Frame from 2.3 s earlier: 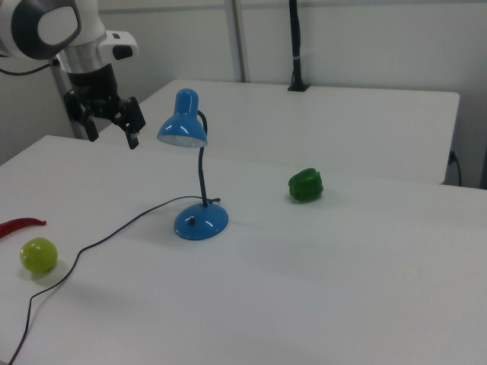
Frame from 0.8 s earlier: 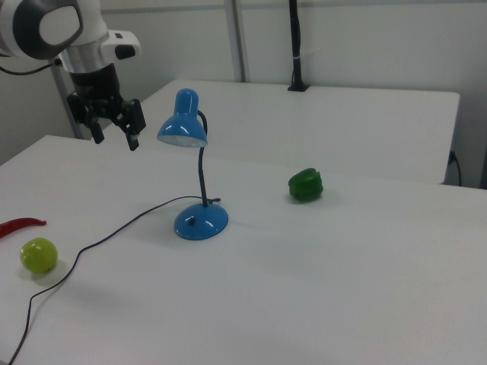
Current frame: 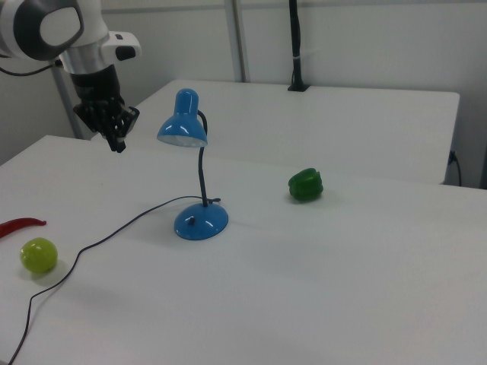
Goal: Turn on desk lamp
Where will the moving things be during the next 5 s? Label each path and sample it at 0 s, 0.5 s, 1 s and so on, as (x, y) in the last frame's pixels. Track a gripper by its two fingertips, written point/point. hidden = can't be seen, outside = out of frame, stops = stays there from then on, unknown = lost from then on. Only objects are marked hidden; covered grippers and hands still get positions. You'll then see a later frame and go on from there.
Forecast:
gripper: (123, 150)/(117, 149) (120, 159)/(120, 158) (137, 180)/(136, 180) (149, 203)/(149, 203) (165, 213)/(165, 213) (173, 216)/(172, 216) (181, 215)/(181, 215) (187, 212)/(187, 211) (192, 212)/(192, 212) stops

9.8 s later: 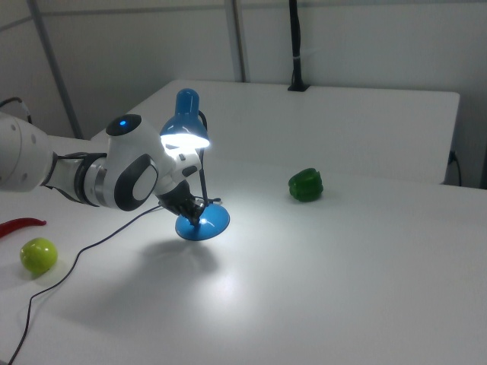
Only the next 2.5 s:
gripper: (197, 223)/(197, 223) (186, 227)/(186, 227) (163, 219)/(161, 219) (141, 191)/(117, 185) (121, 151)/(86, 140) (126, 143)/(91, 134)

